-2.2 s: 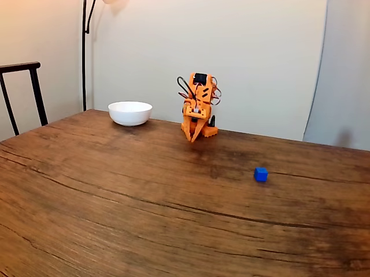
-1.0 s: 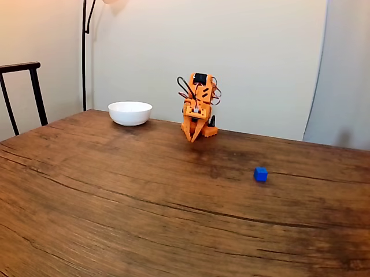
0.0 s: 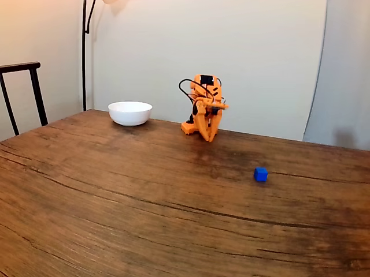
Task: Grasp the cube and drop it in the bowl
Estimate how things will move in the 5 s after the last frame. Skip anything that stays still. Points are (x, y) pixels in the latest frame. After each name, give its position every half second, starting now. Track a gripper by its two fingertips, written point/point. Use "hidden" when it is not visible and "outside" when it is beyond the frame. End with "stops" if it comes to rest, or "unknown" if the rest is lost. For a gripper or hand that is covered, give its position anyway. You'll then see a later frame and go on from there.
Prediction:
gripper: (213, 134)/(213, 134) (228, 114)/(228, 114) (230, 89)/(230, 89) (235, 84)/(235, 84) (250, 99)/(250, 99) (261, 102)/(261, 102) (274, 112)/(274, 112) (279, 136)/(279, 136) (284, 145)/(271, 149) (288, 156)/(264, 164) (290, 155)/(265, 163)

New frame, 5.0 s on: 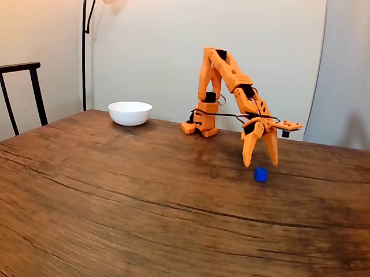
blue cube: (261, 174) (261, 174) (261, 174) (261, 174) (261, 174) (264, 173) (266, 173) (252, 153) (227, 123) (204, 100) (182, 87)
gripper: (290, 155)/(265, 163) (281, 160)/(255, 167) (280, 161)/(256, 166) (285, 174)/(262, 180) (286, 176)/(272, 180) (283, 177)/(273, 180) (282, 177)/(277, 178) (271, 157)/(265, 158) (240, 122)/(233, 123) (210, 97)/(203, 98) (180, 79)/(175, 80)

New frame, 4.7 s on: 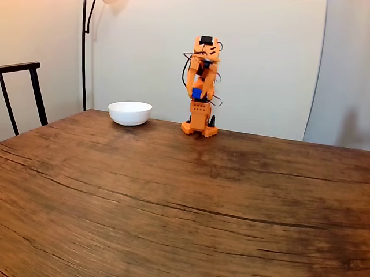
blue cube: (197, 93) (172, 83) (160, 68) (150, 73) (140, 79) (136, 95) (132, 113) hidden hidden hidden hidden
gripper: (200, 89)/(193, 89) (168, 77)/(165, 78) (152, 57)/(152, 59) (137, 62)/(140, 65) (127, 73)/(130, 76) (123, 86)/(129, 90) (122, 82)/(128, 86) (134, 72)/(135, 73) (157, 78)/(157, 79) (175, 86)/(175, 86) (190, 108)/(190, 108)

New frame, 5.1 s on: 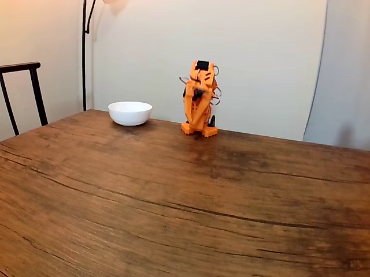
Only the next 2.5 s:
gripper: (192, 115)/(192, 115) (195, 131)/(195, 131) (195, 132)/(195, 132) (195, 139)/(195, 139) (188, 138)/(188, 138) (188, 138)/(188, 138)

